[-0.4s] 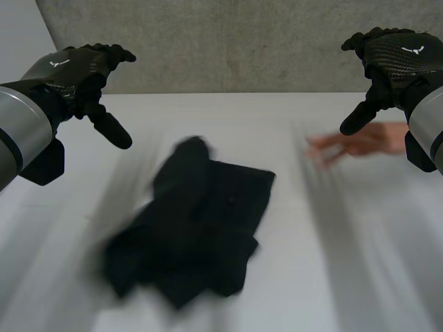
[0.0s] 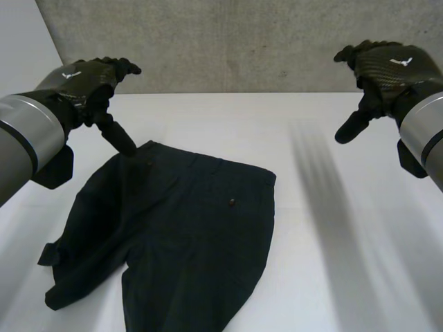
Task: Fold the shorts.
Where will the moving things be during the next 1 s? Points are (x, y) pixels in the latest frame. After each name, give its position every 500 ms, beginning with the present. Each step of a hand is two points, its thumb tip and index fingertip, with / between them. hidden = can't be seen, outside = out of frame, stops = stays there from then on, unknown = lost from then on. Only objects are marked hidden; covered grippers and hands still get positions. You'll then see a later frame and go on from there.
left robot hand: (131, 151)/(139, 71) (87, 187)/(105, 142) (85, 190)/(100, 160)
right robot hand: (340, 139)/(336, 59) (293, 208)/(253, 149) (270, 201)/(245, 169)

